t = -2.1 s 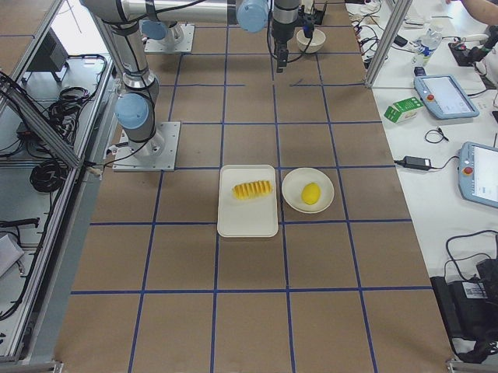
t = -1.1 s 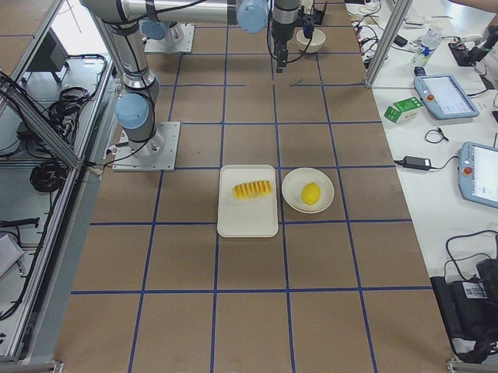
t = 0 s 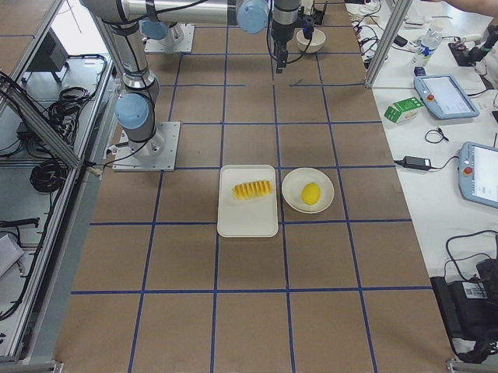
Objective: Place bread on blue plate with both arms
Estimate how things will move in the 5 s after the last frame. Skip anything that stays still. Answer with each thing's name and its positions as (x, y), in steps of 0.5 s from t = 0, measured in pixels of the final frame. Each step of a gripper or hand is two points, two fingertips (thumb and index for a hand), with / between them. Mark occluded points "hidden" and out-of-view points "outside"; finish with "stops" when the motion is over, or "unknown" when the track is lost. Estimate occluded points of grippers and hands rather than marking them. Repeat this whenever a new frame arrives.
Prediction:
ridged yellow bread: (252, 190) (252, 190) (252, 190) (252, 190) (252, 190) (252, 190) (252, 190) (252, 190) (252, 190) (253, 188) (254, 178)
operator's hand: outside outside outside (457, 4)/(449, 1) (470, 43)/(462, 39) (470, 47)/(462, 45) stops
robot's right gripper: (277, 56)/(279, 72) (276, 58)/(278, 75) (273, 81)/(276, 99) (264, 130)/(267, 149) (255, 162)/(260, 181) (253, 176)/(259, 196) (251, 179)/(257, 198) (250, 181)/(256, 200) (251, 182)/(256, 199) (253, 189)/(254, 192) (255, 178)/(255, 181)

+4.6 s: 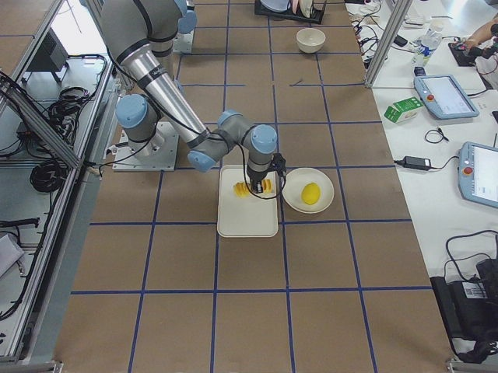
ridged yellow bread: (253, 187) (254, 174) (256, 161) (257, 155) (258, 153) (259, 152) (262, 143) (266, 132) (269, 121) (271, 116) (272, 110)
blue plate: (275, 4) (275, 4) (275, 4) (275, 4) (275, 4) (275, 4) (275, 5) (274, 6) (274, 9) (282, 32) (288, 56)
robot's left gripper: outside outside outside outside outside outside outside outside outside (280, 20)/(280, 20) (282, 47)/(282, 47)
robot's right gripper: (254, 188)/(254, 190) (255, 174)/(256, 177) (257, 161)/(257, 163) (258, 153)/(259, 156) (259, 152)/(260, 155) (260, 153)/(260, 155) (260, 153)/(260, 155) (263, 144)/(263, 146) (270, 122)/(270, 124) (272, 114)/(272, 116) (272, 111)/(272, 113)

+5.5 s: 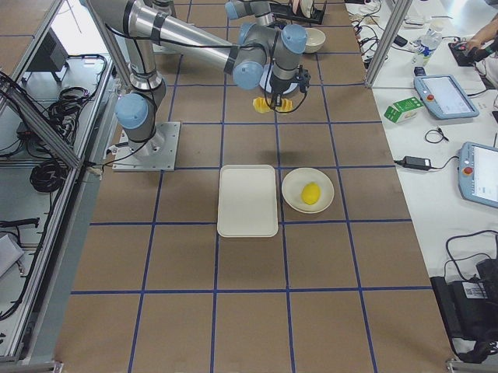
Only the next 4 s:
ridged yellow bread: (273, 105) (275, 96) (278, 88) (279, 82) (277, 82) stops
operator's hand: (471, 48)/(463, 46) (469, 47)/(461, 44) (467, 45)/(460, 42) (465, 43)/(458, 39) (463, 37)/(457, 34) stops
robot's left gripper: (277, 63)/(277, 63) (275, 56)/(278, 59) (273, 26)/(276, 33) outside/(271, 3) outside stops
robot's right gripper: (273, 106)/(273, 108) (275, 91)/(275, 93) (278, 85)/(278, 87) (279, 81)/(279, 83) (275, 82)/(275, 84) (277, 73)/(276, 86) (284, 65)/(283, 79) (288, 72)/(289, 88) (279, 59)/(281, 75)

